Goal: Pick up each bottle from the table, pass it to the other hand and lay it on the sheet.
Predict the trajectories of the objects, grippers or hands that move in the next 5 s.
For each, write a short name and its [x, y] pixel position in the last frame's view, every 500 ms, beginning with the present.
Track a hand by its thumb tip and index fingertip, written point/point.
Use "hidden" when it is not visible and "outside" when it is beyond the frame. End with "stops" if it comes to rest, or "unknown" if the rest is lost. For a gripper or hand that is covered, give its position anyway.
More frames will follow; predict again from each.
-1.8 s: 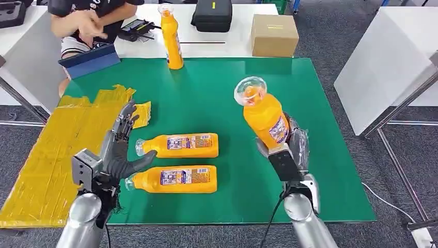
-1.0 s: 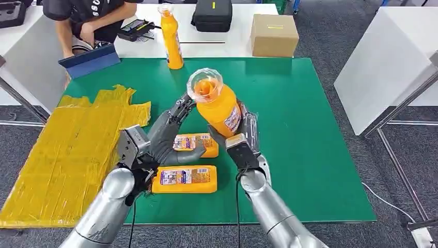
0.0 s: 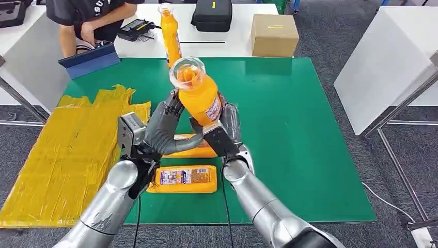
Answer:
orange juice bottle: [198, 96] [186, 97] [173, 98] [161, 100] [151, 104] [151, 110] [158, 113] [163, 113] [162, 112] [160, 109] [159, 107]
left robot hand: [203, 136]/[179, 89] [195, 134]/[175, 87] [188, 132]/[170, 85] [181, 129]/[166, 82] [179, 127]/[163, 81] [185, 124]/[162, 84] [186, 121]/[161, 80] [183, 116]/[158, 73] [182, 115]/[158, 72] [181, 111]/[156, 68] [180, 109]/[155, 66]
right robot hand: [191, 119]/[216, 93] [183, 122]/[204, 93] [176, 126]/[191, 92] [168, 128]/[179, 92] [164, 131]/[171, 95] [164, 135]/[171, 100] [168, 138]/[177, 104] [171, 139]/[181, 105] [171, 138]/[181, 105] [169, 135]/[180, 101] [168, 134]/[179, 100]

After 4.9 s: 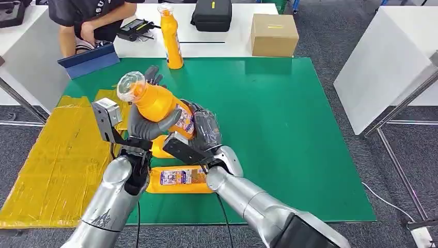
orange juice bottle: [159, 107] [157, 106] [157, 106] [157, 106] [156, 107] [154, 107] [147, 105] [136, 102] [105, 98] stops
left robot hand: [181, 110]/[155, 66] [179, 108]/[153, 65] [179, 109]/[154, 66] [178, 108]/[160, 76] [177, 107]/[162, 83] [175, 108]/[161, 84] [166, 103]/[150, 81] [156, 101]/[135, 80] [131, 97]/[90, 81] [123, 103]/[97, 77] [123, 112]/[122, 84]
right robot hand: [168, 134]/[179, 100] [167, 134]/[178, 99] [166, 134]/[177, 99] [166, 134]/[177, 99] [165, 135]/[175, 98] [161, 138]/[171, 95] [159, 147]/[169, 97] [166, 150]/[180, 102] [200, 152]/[226, 104] [226, 153]/[260, 108] [254, 158]/[293, 116]

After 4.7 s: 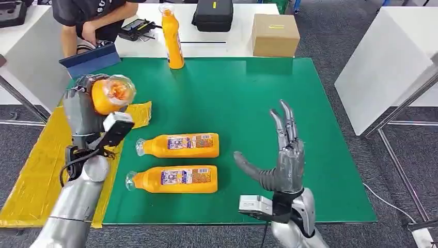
orange juice bottle: [107, 95] [103, 99] [100, 105] [97, 111] [93, 116] [89, 120] [93, 125] [109, 123] [117, 119] stops
left robot hand: [122, 107]/[105, 75] [123, 115]/[134, 90] [120, 124]/[132, 99] [116, 130]/[128, 105] [113, 134]/[123, 108] [110, 137]/[118, 111] [112, 140]/[121, 115] [118, 140]/[128, 114] [125, 138]/[131, 104] [131, 141]/[125, 97] [136, 146]/[115, 94]
right robot hand: [235, 153]/[272, 110] [267, 160]/[308, 120] [267, 157]/[308, 116] [266, 155]/[307, 114] [264, 154]/[302, 113] [261, 153]/[298, 111] [260, 154]/[295, 112] [261, 156]/[295, 114] [262, 158]/[294, 116] [263, 161]/[285, 117] [263, 163]/[272, 117]

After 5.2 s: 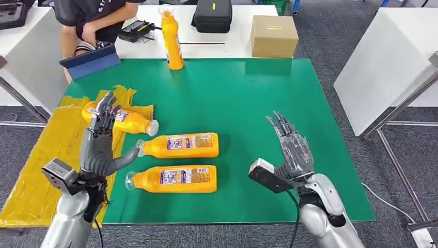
orange juice bottle: [118, 119] [118, 119] [118, 119] [119, 120] [120, 120] [118, 81] [120, 27] [143, 34] [147, 36] stops
left robot hand: [138, 148]/[112, 92] [138, 155]/[107, 92] [139, 155]/[108, 91] [144, 154]/[116, 91] [144, 150]/[115, 90] [145, 146]/[116, 88] [147, 144]/[119, 87] [148, 143]/[121, 87] [149, 142]/[122, 87] [148, 145]/[121, 91] [148, 144]/[120, 90]
right robot hand: [264, 164]/[267, 117] [255, 155]/[252, 116] [250, 155]/[246, 119] [218, 152]/[209, 121] [197, 144]/[195, 111] [193, 144]/[195, 111] [200, 150]/[204, 118] [199, 156]/[201, 123] [199, 162]/[200, 127] [202, 165]/[205, 129] [206, 163]/[209, 127]
human hand on the left: [72, 77]/[70, 84] [72, 77]/[70, 84] [17, 30]/[19, 41] [106, 98]/[98, 115] [105, 104]/[94, 121] [109, 77]/[108, 91] [119, 34]/[133, 44] [138, 36]/[151, 44] [142, 41]/[154, 49] [119, 33]/[125, 42] [52, 18]/[46, 20]

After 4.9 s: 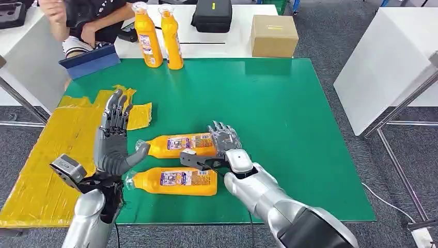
left robot hand: [148, 145]/[120, 90] [147, 144]/[119, 90] [147, 146]/[120, 91] [146, 148]/[120, 92] [147, 149]/[121, 93] [147, 150]/[121, 94] [147, 152]/[121, 95] [147, 153]/[121, 97] [148, 156]/[123, 100] [149, 158]/[125, 102] [152, 163]/[130, 106]
right robot hand: [205, 164]/[209, 127] [209, 161]/[211, 130] [210, 162]/[211, 128] [211, 163]/[212, 128] [208, 163]/[207, 130] [204, 163]/[201, 131] [202, 162]/[199, 129] [202, 160]/[200, 126] [202, 159]/[200, 125] [200, 161]/[198, 127] [198, 163]/[195, 130]
human hand on the left: [48, 3]/[41, 3] [68, 77]/[66, 84] [66, 31]/[58, 35] [92, 6]/[93, 8] [71, 25]/[79, 34] [57, 59]/[60, 69] [70, 78]/[67, 84] [70, 78]/[66, 85] [70, 78]/[66, 85] [66, 77]/[62, 85] [48, 63]/[46, 72]

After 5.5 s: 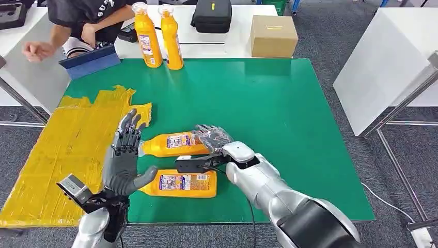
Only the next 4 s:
orange juice bottle: [179, 144] [179, 144] [178, 145] [175, 147] [169, 151] [165, 153] stops
left robot hand: [156, 168]/[135, 110] [158, 170]/[136, 111] [158, 170]/[138, 111] [158, 171]/[139, 112] [158, 171]/[138, 112] [158, 175]/[137, 117] [158, 179]/[137, 121] stops
right robot hand: [196, 166]/[192, 132] [203, 165]/[194, 133] [208, 168]/[200, 133] [207, 172]/[198, 135] [200, 176]/[189, 141] [199, 164]/[193, 128] [193, 151]/[192, 112] [184, 152]/[181, 112] [182, 157]/[175, 118]
human hand on the left: [29, 45]/[27, 53] [39, 18]/[34, 23] [47, 16]/[42, 21] [48, 15]/[42, 20] [57, 29]/[52, 34] [86, 42]/[85, 52] [98, 24]/[102, 32] [114, 15]/[121, 7] [134, 15]/[144, 8]

